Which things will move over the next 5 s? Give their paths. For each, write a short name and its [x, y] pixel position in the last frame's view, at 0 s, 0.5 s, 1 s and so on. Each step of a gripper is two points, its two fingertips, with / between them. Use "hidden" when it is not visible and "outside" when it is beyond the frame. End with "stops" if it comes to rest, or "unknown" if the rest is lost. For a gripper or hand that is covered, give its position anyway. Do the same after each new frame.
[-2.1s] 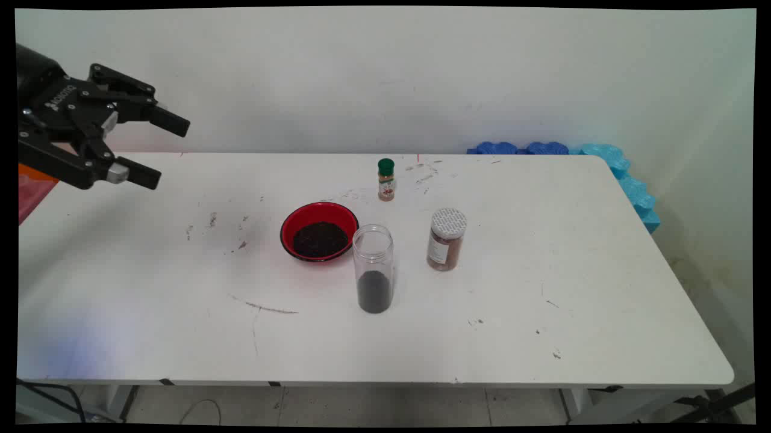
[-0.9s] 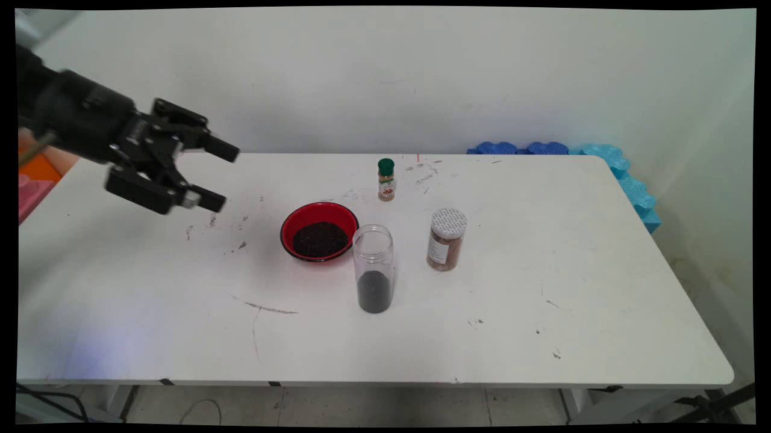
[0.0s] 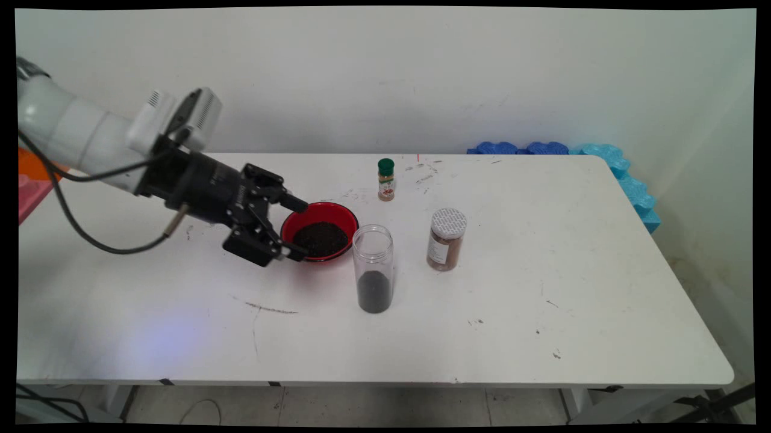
tall clear plastic jar: [373, 269] [373, 269] [373, 269] [373, 269] [376, 270] [372, 263] [367, 255] [357, 240] [340, 218] [328, 206] [323, 206]
black two-finger gripper: [306, 255]/[306, 208] [334, 270]/[331, 224] [358, 277]/[352, 233] [371, 280]/[363, 237] [379, 278]/[371, 244] [375, 270]/[369, 238] [369, 262]/[365, 229] [357, 247]/[355, 213] [336, 224]/[338, 190] [321, 212]/[325, 175] [317, 206]/[320, 174]

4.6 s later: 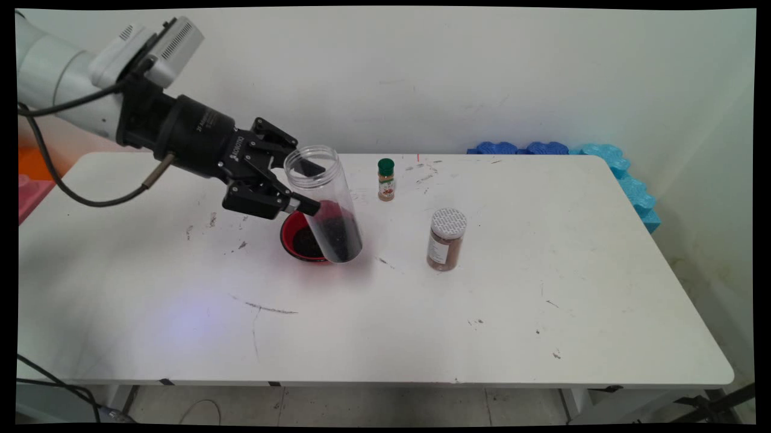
tall clear plastic jar: [325, 204] [323, 206] [320, 207] [316, 218] [317, 227] [323, 224] [324, 223] [326, 220] [331, 216] [338, 211] [343, 205]
black two-finger gripper: [318, 209]/[323, 172] [317, 205]/[320, 174] [316, 200]/[316, 176] [314, 201]/[312, 189] [317, 202]/[311, 201] [323, 194]/[312, 204] [323, 190]/[309, 207] [324, 185]/[309, 209] [327, 178]/[311, 209] [332, 172]/[314, 208] [335, 167]/[318, 206]

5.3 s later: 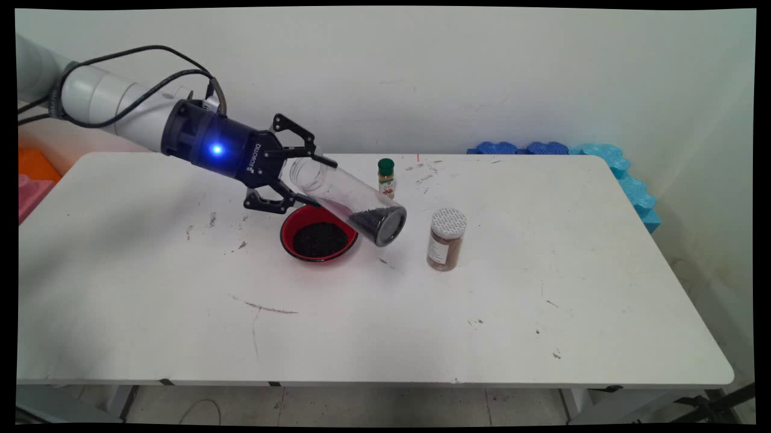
tall clear plastic jar: [346, 201] [350, 193] [353, 190] [356, 187] [364, 184] [371, 181] [375, 178] [376, 178] [371, 178] [365, 177] [364, 174]
black two-finger gripper: [336, 165]/[320, 206] [338, 159]/[324, 200] [340, 159]/[327, 200] [341, 159]/[331, 200] [349, 159]/[340, 200] [354, 158]/[348, 197] [357, 157]/[353, 196] [357, 158]/[354, 196] [353, 158]/[349, 195] [347, 159]/[345, 195] [346, 156]/[343, 194]

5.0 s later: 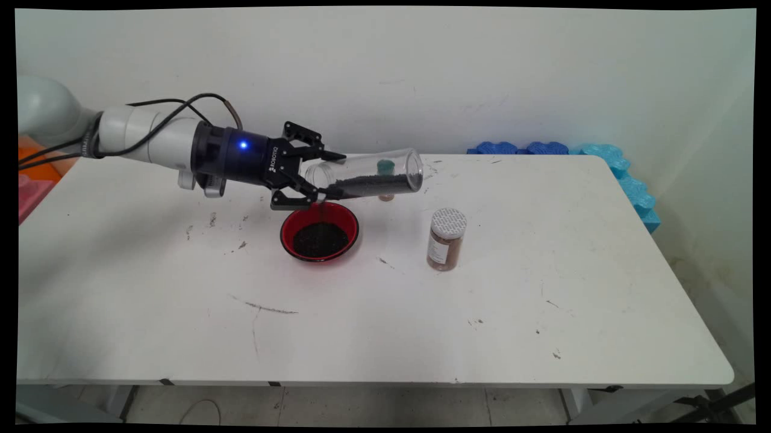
tall clear plastic jar: [364, 174] [362, 169] [360, 165] [359, 161] [359, 159] [361, 155] [365, 146] [367, 137] [369, 130] [367, 125] [364, 121]
black two-finger gripper: [346, 156]/[343, 194] [343, 153]/[341, 188] [341, 150]/[339, 185] [339, 147]/[337, 182] [340, 146]/[339, 179] [342, 143]/[341, 177] [344, 136]/[344, 168] [346, 129]/[347, 162] [346, 124]/[348, 158] [344, 121]/[347, 154] [341, 118]/[344, 152]

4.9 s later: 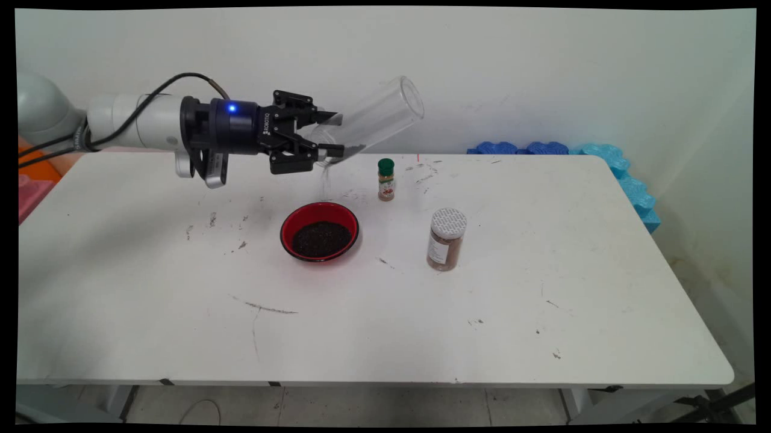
tall clear plastic jar: [365, 121] [361, 121] [357, 121] [356, 116] [356, 105] [355, 95] [354, 91] [354, 104] [352, 125] [349, 139] [346, 154]
black two-finger gripper: [342, 118]/[345, 152] [338, 119]/[340, 152] [336, 119]/[337, 152] [335, 114]/[336, 148] [334, 105]/[335, 141] [333, 97]/[334, 133] [333, 93]/[334, 130] [332, 102]/[333, 140] [331, 111]/[330, 154] [332, 116]/[328, 158] [332, 121]/[326, 162]

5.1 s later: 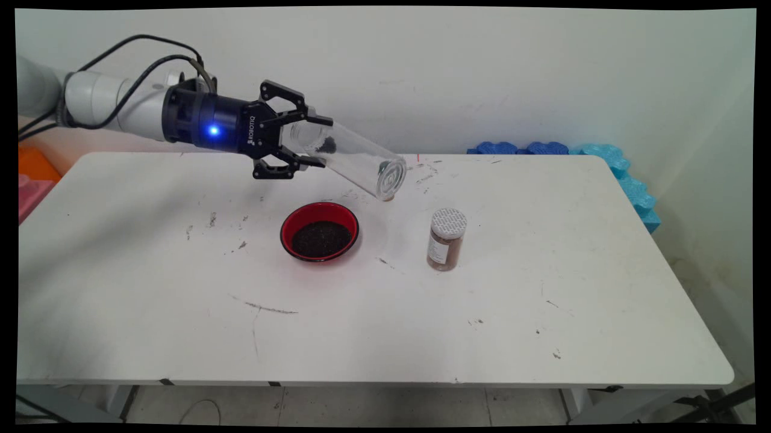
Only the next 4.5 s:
tall clear plastic jar: [346, 158] [344, 156] [342, 152] [338, 166] [334, 175] [334, 176] [330, 178] [329, 180] [338, 200] [355, 232]
black two-finger gripper: [333, 123]/[325, 164] [331, 120]/[324, 156] [329, 120]/[322, 147] [326, 139]/[320, 149] [327, 158]/[325, 150] [328, 170]/[328, 148] [326, 177]/[328, 148] [324, 180]/[327, 150] [335, 201]/[336, 170] [352, 233]/[351, 202]

